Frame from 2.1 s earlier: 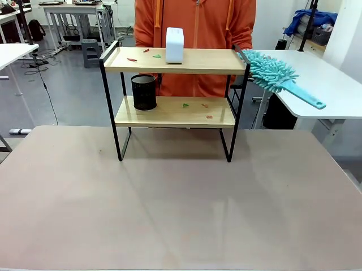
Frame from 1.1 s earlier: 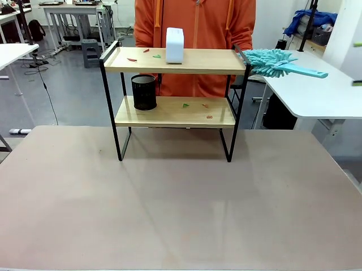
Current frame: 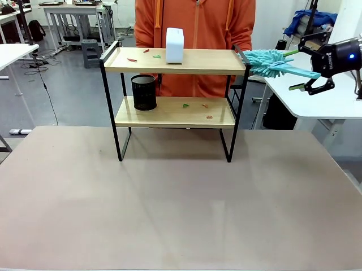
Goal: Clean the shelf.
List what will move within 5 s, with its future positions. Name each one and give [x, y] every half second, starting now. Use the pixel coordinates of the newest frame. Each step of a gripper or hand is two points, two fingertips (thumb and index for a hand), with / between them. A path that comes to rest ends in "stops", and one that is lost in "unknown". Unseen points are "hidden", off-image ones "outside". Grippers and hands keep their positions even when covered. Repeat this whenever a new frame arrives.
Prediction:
turquoise microfiber duster: [275, 64] [275, 64] [275, 65] [275, 70] [288, 74] [320, 84] [345, 92] [344, 91] [344, 91] [340, 92] [324, 99]
black mesh pen cup: [144, 92] [144, 92] [144, 92] [144, 92] [144, 92] [144, 92] [144, 92] [144, 92] [155, 74] [167, 40] [173, 10]
hand on the left: outside outside outside [162, 110]/[158, 119] [162, 110]/[158, 119] outside outside [157, 89]/[131, 84] [166, 74]/[146, 74] [176, 37]/[164, 40] [181, 2]/[173, 7]
hand on the right: [247, 60]/[252, 72] [247, 60]/[252, 72] [246, 65]/[254, 76] [240, 86]/[253, 94] [236, 115]/[238, 124] [228, 110]/[229, 120] [222, 105]/[222, 115] stops
robot's right gripper: [287, 88]/[282, 59] [287, 84]/[283, 61] [283, 77]/[282, 70] [283, 76]/[282, 71] [308, 86]/[306, 82] outside outside outside outside outside outside

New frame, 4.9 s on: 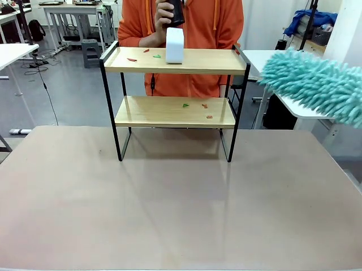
turquoise microfiber duster: [334, 93] [287, 126] [281, 126] [260, 110] [248, 107] [235, 104] [226, 104] [223, 107] [207, 114] [183, 143] [211, 149]
black mesh pen cup: [173, 10] [173, 10] [176, 9] [192, 10] [193, 10] [193, 10] [190, 10] [181, 11] [183, 12] [187, 13] [189, 14]
green paper scrap: [186, 105] [186, 105] [186, 105] [186, 105] [186, 105] [186, 105] [186, 105] [186, 105] [174, 106] [137, 165] [137, 180]
orange paper scrap: [205, 106] hidden hidden hidden hidden hidden [205, 106] hidden hidden [155, 177] [155, 177]
orange paper scrap: [209, 117] hidden hidden hidden hidden hidden [209, 117] hidden [188, 119] [177, 160] [175, 168]
hand on the left: [181, 2]/[173, 7] [181, 2]/[173, 10] [183, 2]/[176, 8] [198, 2]/[189, 3] [199, 2]/[191, 3] [200, 3]/[192, 3] [197, 3]/[189, 3] [187, 3]/[178, 5] [191, 5]/[181, 6] [195, 5]/[186, 7] [197, 6]/[188, 8]
robot's right gripper: outside outside [353, 147]/[352, 150] [298, 128]/[295, 130] [269, 121]/[265, 121] [249, 115]/[245, 116] [244, 124]/[240, 124] [241, 129]/[237, 130] [224, 139]/[221, 139] [212, 161]/[209, 161] [242, 173]/[241, 174]

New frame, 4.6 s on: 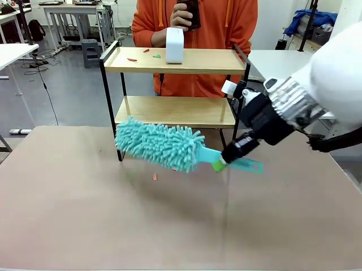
turquoise microfiber duster: [179, 149] [219, 149] [268, 141] [338, 111] [348, 116] [343, 115] [343, 115] [339, 110] [320, 86] [301, 62] [285, 42]
black mesh pen cup: [188, 14] [190, 14] [191, 14] [190, 15] [183, 30] [153, 81] [144, 91] stops
white digital clock: [175, 45] [175, 45] [175, 45] [175, 45] [175, 45] [175, 45] [175, 45] [175, 42] [175, 28] [176, 15] [176, 4]
green paper scrap: [130, 177] [139, 181] [147, 185] stops
hand on the left: [196, 6]/[187, 7] [197, 6]/[188, 8] [198, 7]/[189, 8] [198, 8]/[188, 9] [191, 23]/[181, 25] [163, 75]/[145, 79] [158, 64]/[145, 70] [165, 5]/[190, 30] [166, 5]/[186, 19] [167, 4]/[182, 9] [168, 4]/[178, 1]
robot's right gripper: [215, 166]/[213, 167] [248, 176]/[247, 176] [349, 164]/[351, 164] outside outside outside outside outside outside outside [321, 69]/[318, 70]

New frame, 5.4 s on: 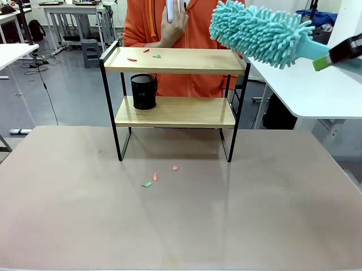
turquoise microfiber duster: [282, 41] [239, 32] [216, 44] [192, 48] [175, 51] [177, 58] [199, 63] [273, 46] [337, 71] [355, 96] [354, 102]
white digital clock: [174, 6] [179, 3] [198, 3] [203, 3] [205, 4] [206, 5] [208, 5] [209, 5] [209, 5] [202, 13] [192, 26]
red paper scrap: [132, 59] [132, 59] [132, 59] [132, 59] [132, 59] hidden [140, 182] stops
red paper scrap: [147, 50] [147, 50] [147, 50] [145, 51] [126, 54] [88, 139] [84, 168] stops
green paper scrap: [157, 56] [157, 56] [157, 56] [155, 56] hidden [138, 181] [142, 191] stops
hand on the left: [166, 7]/[176, 1] [170, 3]/[181, 1] [189, 2]/[201, 1] [195, 1]/[206, 1] [198, 2]/[209, 1] [199, 2]/[210, 1] [201, 2]/[212, 1] [201, 2]/[212, 1] [201, 2]/[213, 1] [198, 8]/[204, 9] [193, 18]/[189, 22]
hand on the right: [224, 110]/[225, 120] [226, 110]/[227, 120] [231, 112]/[232, 123] [233, 114]/[233, 124] stops
robot's right gripper: [317, 66]/[313, 67] [266, 52]/[262, 52] [240, 63]/[236, 63] [217, 68]/[213, 69] [201, 69]/[197, 70] [222, 72]/[221, 73] [259, 83]/[259, 84] [289, 80]/[289, 80] outside outside outside

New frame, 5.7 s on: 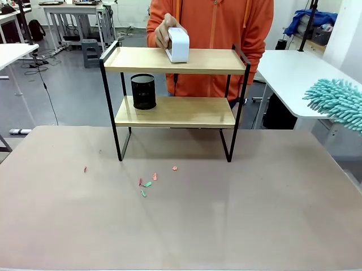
turquoise microfiber duster: [352, 109] [348, 74] [311, 45] [291, 88] [249, 127] [229, 152] stops
hand on the left: [186, 32]/[168, 41] [160, 29]/[153, 39] [165, 104]/[162, 113] [165, 102]/[161, 112] outside outside outside outside outside outside outside
hand on the right: [234, 115]/[235, 125] [234, 115]/[235, 125] [235, 116]/[236, 126] [237, 116]/[238, 126] outside [218, 109]/[219, 119] [225, 110]/[225, 120] [230, 112]/[230, 123] stops
robot's left gripper: outside outside [34, 74]/[59, 90] [56, 88]/[79, 102] [109, 90]/[125, 102] [150, 123]/[164, 127] [155, 157]/[174, 152] [157, 164]/[177, 158] [167, 174]/[172, 171] stops
robot's right gripper: outside outside outside outside [328, 142]/[331, 144] [307, 155]/[311, 157] [304, 155]/[307, 157] [304, 154]/[308, 156] [305, 154]/[308, 155] [305, 153]/[308, 155] [302, 148]/[316, 155]

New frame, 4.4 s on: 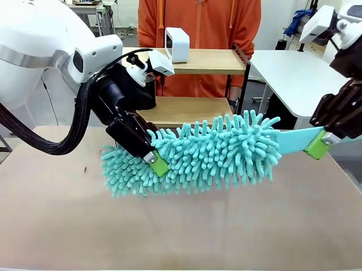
turquoise microfiber duster: [229, 151] [229, 151] [228, 152] [208, 128] [184, 97] [159, 67] [112, 85] [64, 104] [45, 111] stops
robot's left gripper: [167, 174]/[173, 171] [169, 173]/[172, 171] [168, 174]/[172, 172] [165, 176]/[168, 174] [151, 166]/[155, 165] [116, 108]/[121, 108] [4, 58]/[8, 62] [41, 104]/[41, 110] [52, 114]/[53, 119] stops
robot's right gripper: [305, 153]/[308, 155] [304, 151]/[312, 155] [305, 140]/[327, 147] [306, 115]/[318, 103] [306, 146]/[303, 120] [306, 142]/[303, 117] stops

